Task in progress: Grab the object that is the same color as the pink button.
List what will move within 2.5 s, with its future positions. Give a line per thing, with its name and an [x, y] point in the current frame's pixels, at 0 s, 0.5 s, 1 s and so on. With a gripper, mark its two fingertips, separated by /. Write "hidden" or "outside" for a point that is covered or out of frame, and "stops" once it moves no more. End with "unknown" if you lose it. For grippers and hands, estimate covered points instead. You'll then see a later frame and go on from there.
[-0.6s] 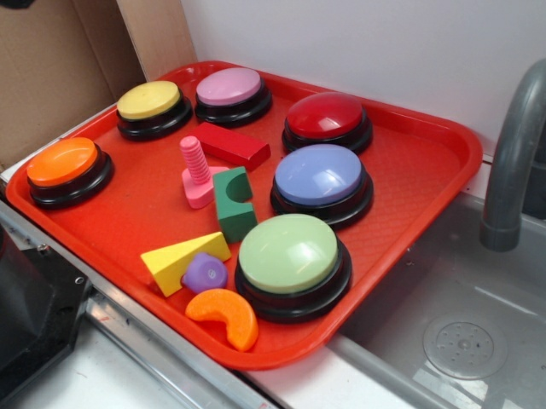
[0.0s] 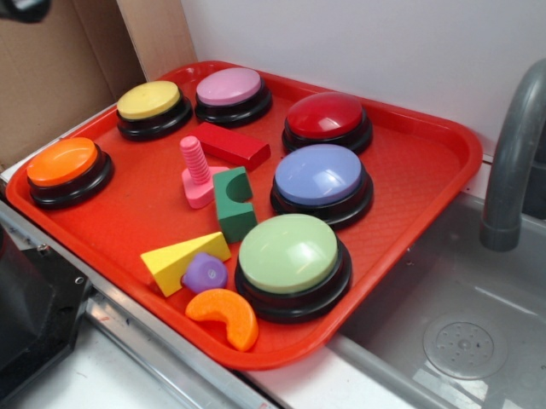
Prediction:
robot's right gripper: outside/[39, 14] [67, 69]/[136, 69] [143, 127]/[211, 109] [176, 155]/[239, 136] [189, 165]/[232, 150] [182, 145]/[219, 140]

